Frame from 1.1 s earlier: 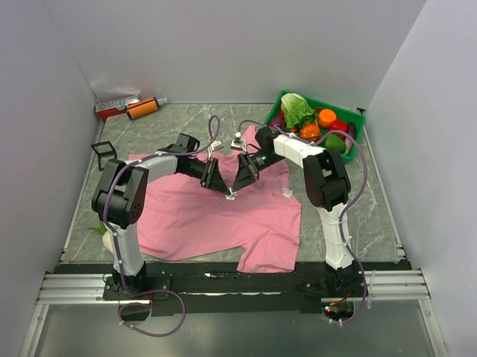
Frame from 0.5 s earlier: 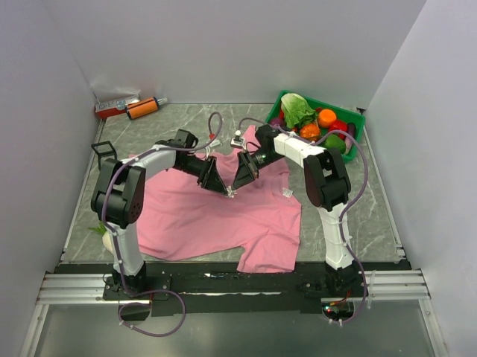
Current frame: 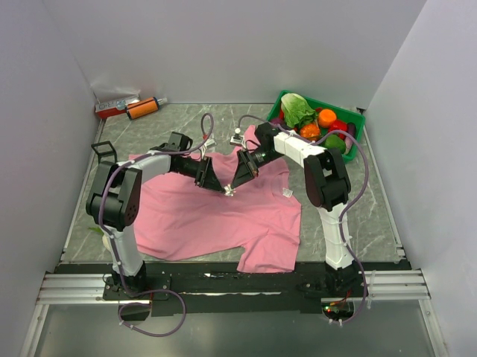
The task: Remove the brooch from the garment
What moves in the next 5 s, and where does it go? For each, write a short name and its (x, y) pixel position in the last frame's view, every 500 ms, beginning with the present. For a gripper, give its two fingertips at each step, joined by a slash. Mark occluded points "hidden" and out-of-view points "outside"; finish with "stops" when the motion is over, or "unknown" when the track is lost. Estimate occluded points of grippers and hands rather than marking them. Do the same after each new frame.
small white brooch: (229, 190) (229, 190) (209, 175) hidden hidden hidden hidden hidden hidden hidden hidden
robot's left gripper: (224, 191)/(225, 191) (225, 190)/(225, 190) (211, 173)/(211, 173) (155, 164)/(155, 164) (106, 158)/(106, 158) (101, 158)/(101, 158) (103, 157)/(104, 157) stops
robot's right gripper: (231, 188)/(231, 188) (230, 186)/(230, 186) (242, 154)/(248, 150) (254, 144)/(269, 137) (253, 148)/(272, 139) (257, 166)/(274, 156) (261, 175)/(278, 164) stops

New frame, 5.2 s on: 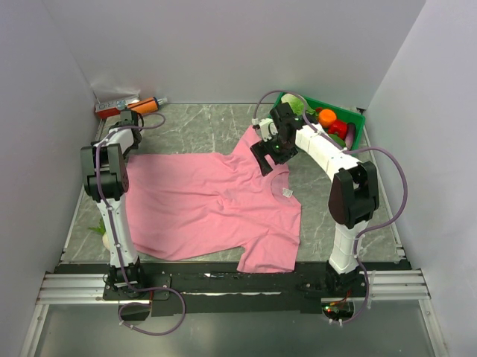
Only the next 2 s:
robot's left gripper: (106, 158)/(106, 158) (104, 157)/(111, 162) (101, 152)/(119, 164) (116, 116)/(138, 128) (128, 67)/(155, 74)
robot's right gripper: (264, 174)/(281, 163) (264, 174)/(281, 163) (264, 174)/(281, 163) (258, 129)/(278, 118) (283, 68)/(311, 62)

